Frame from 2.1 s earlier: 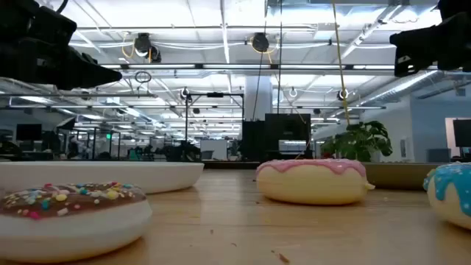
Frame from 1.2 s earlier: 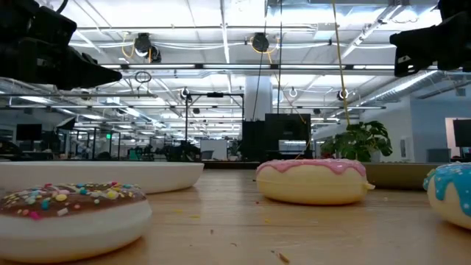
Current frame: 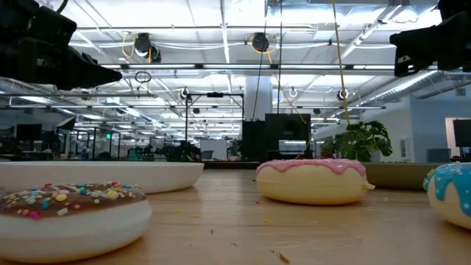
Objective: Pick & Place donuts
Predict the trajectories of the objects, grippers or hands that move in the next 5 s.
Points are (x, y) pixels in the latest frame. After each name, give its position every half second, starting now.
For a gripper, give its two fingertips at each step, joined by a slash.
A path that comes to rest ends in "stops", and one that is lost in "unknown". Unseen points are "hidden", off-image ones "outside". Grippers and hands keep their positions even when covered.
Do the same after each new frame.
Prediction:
robot's left gripper: (123, 76)/(122, 76) (123, 76)/(122, 76) (123, 76)/(122, 76) (123, 76)/(122, 76) (123, 76)/(122, 76) (123, 76)/(122, 76) (124, 71)/(122, 70) (125, 60)/(124, 57) (122, 20)/(121, 17) (46, 4)/(44, 1) outside
robot's right gripper: (394, 44)/(394, 44) (394, 44)/(394, 44) (394, 44)/(394, 44) (394, 44)/(394, 44) (394, 44)/(394, 44) (394, 44)/(394, 44) (394, 32)/(394, 32) (394, 27)/(394, 27) (393, 49)/(393, 49) (393, 48)/(393, 48) (388, 47)/(388, 47)

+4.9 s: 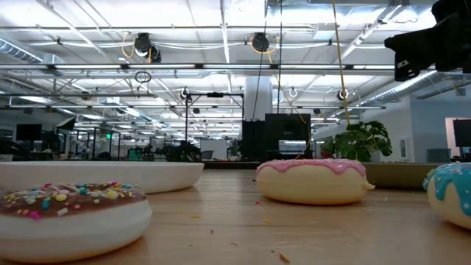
red-iced donut: hidden hidden hidden hidden hidden hidden hidden hidden hidden (1, 26) (29, 32)

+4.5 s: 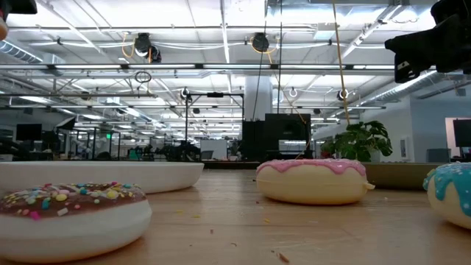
red-iced donut: (1, 26) (29, 32) (58, 38) (86, 44) (114, 53) (131, 56) (138, 57) (138, 57) (135, 75) (137, 100) (149, 123)
robot's left gripper: outside outside (13, 50)/outside (107, 68)/(95, 52) (131, 71)/(123, 59) (139, 73)/(138, 59) (147, 74)/(149, 60) (147, 74)/(150, 60) (144, 91)/(144, 81) (142, 119)/(139, 114) (159, 137)/(152, 135)

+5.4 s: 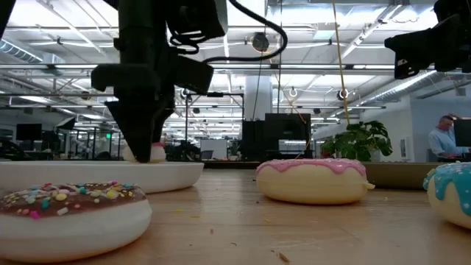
red-iced donut: (144, 152) (148, 158) (151, 160) (151, 165) stops
robot's left gripper: (152, 163)/(143, 167) (158, 169)/(149, 172) (158, 169)/(148, 173) (162, 172)/(151, 175) (161, 177)/(148, 180) (160, 177)/(148, 180) (166, 175)/(149, 181) (165, 90)/(144, 73) outside outside outside

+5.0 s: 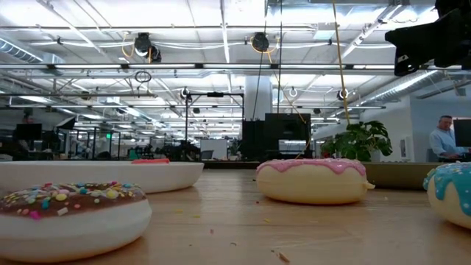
robot's left gripper: outside outside outside (25, 16)/outside outside outside outside outside outside (46, 34)/outside (58, 14)/outside

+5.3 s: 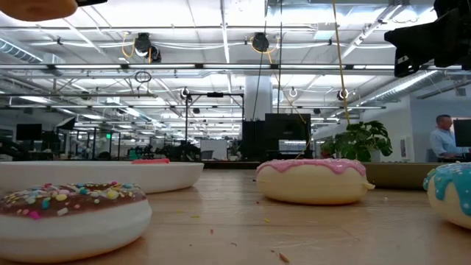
donut with whitish cream topping: (34, 4) (80, 40) (104, 70) (97, 93) (103, 110) (92, 145) (93, 158) (99, 166) stops
robot's left gripper: (58, 14)/outside (89, 48)/(76, 34) (108, 89)/(102, 84) (104, 105)/(96, 102) (117, 113)/(109, 110) (100, 152)/(91, 152) (102, 160)/(89, 159) (110, 159)/(90, 159) (128, 118)/(111, 101) (69, 36)/(67, 34) (31, 73)/(29, 72)

